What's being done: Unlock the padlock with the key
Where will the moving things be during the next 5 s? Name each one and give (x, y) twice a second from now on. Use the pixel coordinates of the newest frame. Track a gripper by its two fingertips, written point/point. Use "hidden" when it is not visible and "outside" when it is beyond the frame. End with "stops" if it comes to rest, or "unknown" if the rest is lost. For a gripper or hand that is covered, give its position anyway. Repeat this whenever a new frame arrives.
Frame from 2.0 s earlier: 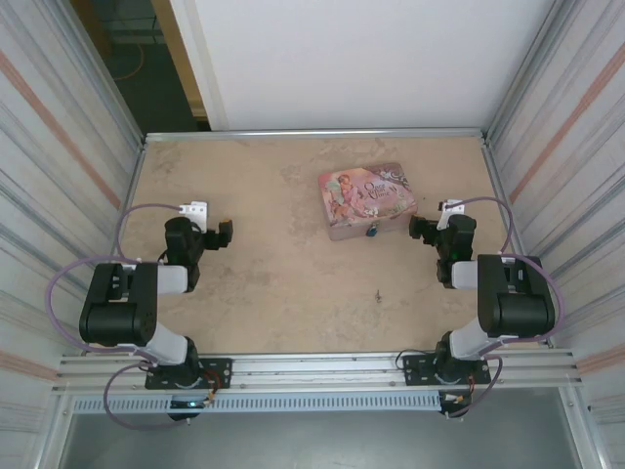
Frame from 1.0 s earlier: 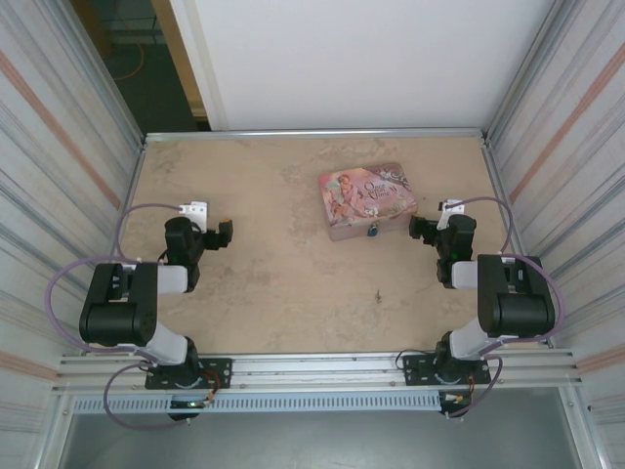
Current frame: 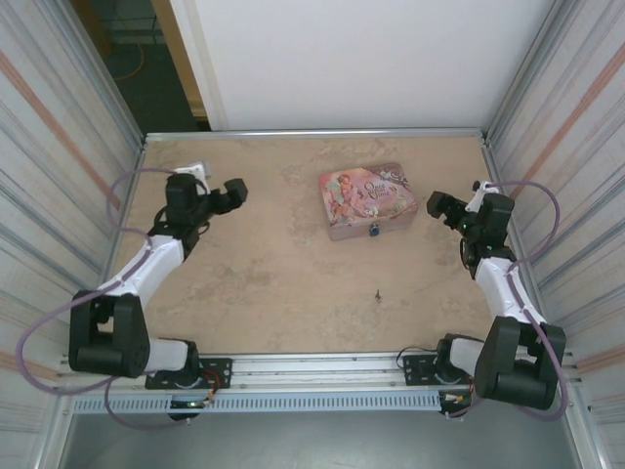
pink illustrated tin box: (367, 201) (367, 201) (368, 201) (365, 202) (341, 208) (324, 213) stops
small blue padlock: (374, 230) (376, 229) (375, 229) (369, 231) (339, 238) (314, 243) stops
robot's left gripper: (214, 193)/(242, 185) (295, 205)/(319, 197) (329, 213)/(351, 206) (327, 213)/(349, 206) (299, 212)/(322, 203) (282, 209)/(305, 199) (276, 205)/(299, 195) (256, 205)/(280, 200) (243, 239)/(267, 235) (242, 263)/(265, 256) (243, 262)/(266, 255)
robot's right gripper: (435, 196)/(464, 207) (416, 192)/(437, 205) (397, 187)/(416, 197) (388, 192)/(409, 200) (360, 214)/(383, 219) (339, 228)/(363, 231) (351, 226)/(378, 230) (369, 229)/(400, 234) (382, 255)/(413, 264) (388, 287)/(411, 295) (377, 295)/(393, 299)

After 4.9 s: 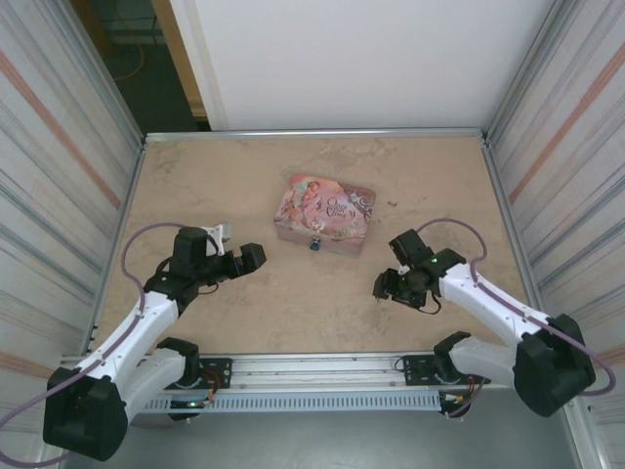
small metal key: (378, 296) (378, 296) hidden hidden hidden (341, 242) (330, 240) (319, 236) (317, 234) stops
robot's left gripper: (243, 262)/(266, 255) (243, 263)/(266, 255) (243, 263)/(266, 255) (243, 263)/(266, 255) (242, 252)/(265, 244) (253, 236)/(270, 229) (292, 215)/(303, 214) (311, 223)/(319, 223) (314, 225)/(322, 225) (318, 224)/(319, 224) (315, 219)/(315, 219)
robot's right gripper: (379, 293)/(397, 299) (376, 296)/(387, 299) (376, 295)/(382, 297) (376, 297)/(378, 298) (370, 286)/(370, 286) (354, 259)/(354, 259) (334, 241)/(334, 241) (323, 241)/(323, 241) (320, 235)/(320, 235) (320, 235)/(320, 235) (332, 227)/(339, 224)

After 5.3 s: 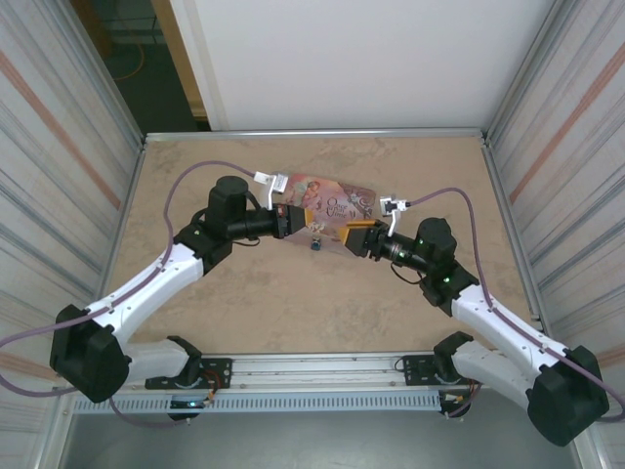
small metal key: (315, 227) (314, 227) (313, 228) (312, 228) (314, 232) (324, 234) (341, 229) (342, 228) stops
robot's left gripper: (312, 216)/(312, 217) (313, 218)/(313, 218) (313, 218)/(313, 218) (313, 218)/(313, 218) (310, 216)/(312, 217) (278, 210)/(292, 213) (278, 242)/(293, 238) (292, 233)/(307, 228) (295, 224)/(309, 219) (290, 224)/(304, 221) (298, 239)/(315, 246)
robot's right gripper: (340, 229)/(347, 225) (312, 234)/(318, 229) (307, 230)/(311, 227) (312, 228)/(312, 228) (313, 229)/(313, 229) (329, 236)/(329, 236) (346, 229)/(346, 229) (347, 230)/(347, 230) (346, 226)/(346, 226) stops

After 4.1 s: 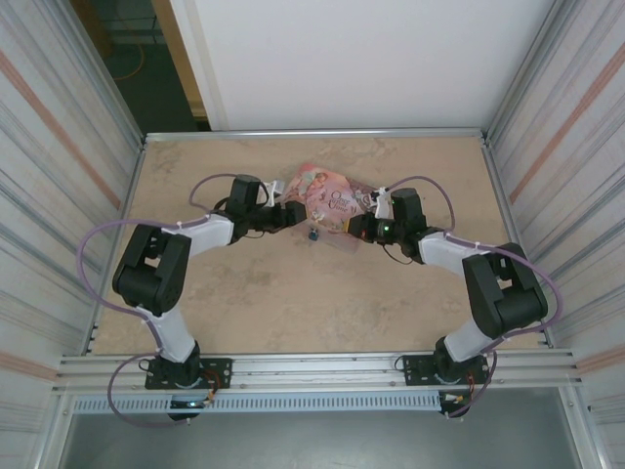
pink illustrated tin box: (328, 206) (329, 205) (330, 205) (330, 204) (330, 204) (331, 203) (332, 204) (335, 209) (337, 216) stops
small metal key: (341, 224) (340, 224) (340, 224) (340, 224) (340, 224) (341, 224) (342, 223) (345, 231) (341, 253) (337, 261) (333, 252)
robot's left gripper: (295, 221)/(309, 216) (289, 227)/(304, 225) (300, 238)/(317, 245) (307, 235)/(320, 240) (310, 233)/(321, 237) (312, 233)/(322, 235) (314, 232)/(320, 234) (316, 235)/(322, 236) (320, 245)/(325, 244) stops
robot's right gripper: (345, 226)/(345, 226) (345, 225)/(345, 225) (344, 226)/(344, 226) (344, 225)/(344, 225) (344, 225)/(344, 225) (344, 225)/(344, 225) (345, 225)/(345, 225) (352, 226)/(352, 226) (341, 258)/(342, 258) (339, 263)/(339, 263) (337, 257)/(337, 257)

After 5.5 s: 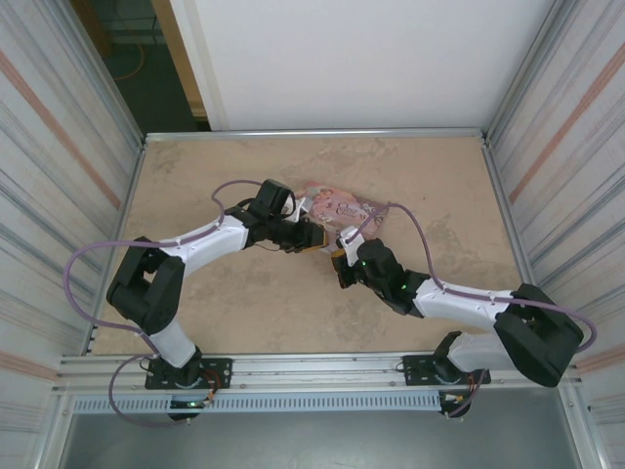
pink illustrated tin box: (336, 219) (335, 218) (333, 217) (332, 217) (331, 216) (330, 214) (328, 213) (326, 211) (325, 210) (330, 210) (336, 209)
small metal key: (330, 250) (330, 249) (329, 248) (327, 247) (327, 245) (326, 242) (326, 238) (325, 234) (324, 231) (327, 237) (331, 244)
robot's left gripper: (321, 246)/(326, 244) (321, 246)/(326, 244) (321, 245)/(326, 243) (320, 244)/(325, 242) (320, 243)/(325, 241) (320, 242)/(325, 240) (321, 239)/(325, 237) (320, 235)/(325, 233) (319, 233)/(324, 231) (322, 234)/(326, 232) (326, 245)/(331, 243)
robot's right gripper: (334, 254)/(334, 254) (334, 253)/(334, 253) (333, 252)/(333, 252) (332, 250)/(332, 250) (330, 247)/(330, 247) (329, 246)/(329, 245) (329, 242)/(329, 242) (326, 236)/(326, 236) (324, 234)/(324, 234) (327, 235)/(327, 235) (332, 246)/(332, 246)

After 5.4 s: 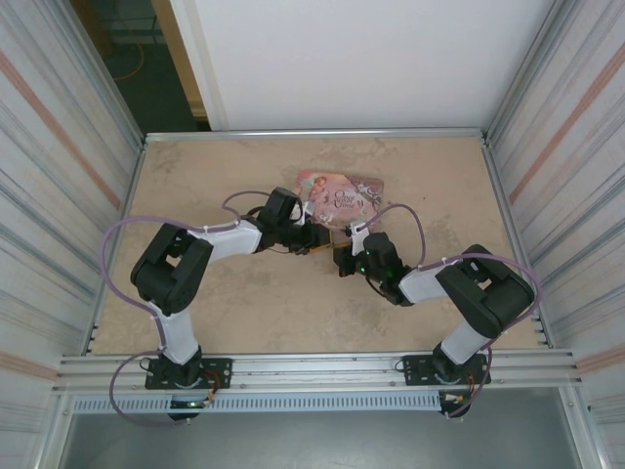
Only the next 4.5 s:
robot's left gripper: (327, 247)/(333, 244) (323, 251)/(332, 247) (311, 242)/(320, 236) (289, 227)/(299, 223) (271, 234)/(284, 231) (268, 248)/(280, 242) (280, 245)/(289, 238) (293, 249)/(300, 242) (306, 251)/(313, 245) (311, 253)/(317, 245)

